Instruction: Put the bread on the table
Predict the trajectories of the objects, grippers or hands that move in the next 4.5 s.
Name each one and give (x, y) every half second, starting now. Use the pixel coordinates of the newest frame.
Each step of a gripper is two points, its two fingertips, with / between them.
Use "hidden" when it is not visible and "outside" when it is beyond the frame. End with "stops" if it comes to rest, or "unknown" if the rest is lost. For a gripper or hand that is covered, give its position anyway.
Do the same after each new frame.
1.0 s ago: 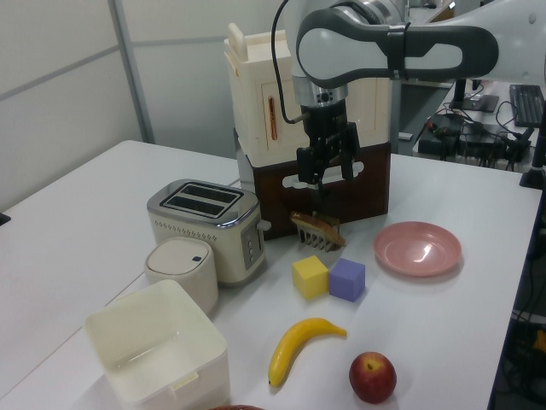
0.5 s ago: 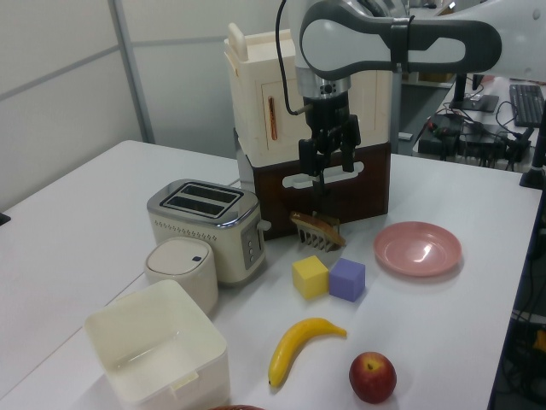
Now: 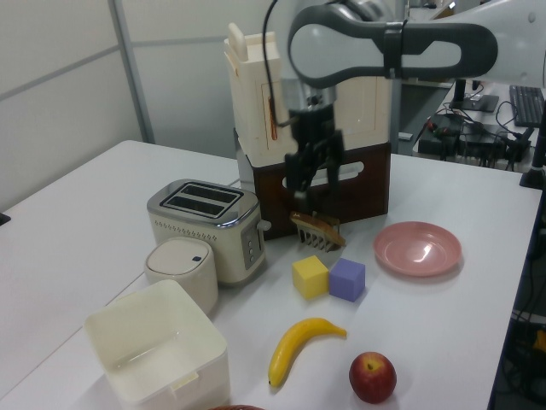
striped bread roll: hidden hidden hidden hidden hidden hidden (329, 297) (336, 320) (358, 301) (354, 309)
gripper: (333, 190)/(307, 210) (294, 266)/(264, 298) (279, 398)/outside outside outside outside (314, 320)/(310, 326) (330, 276)/(314, 300) (349, 217)/(326, 243) (356, 177)/(330, 198)

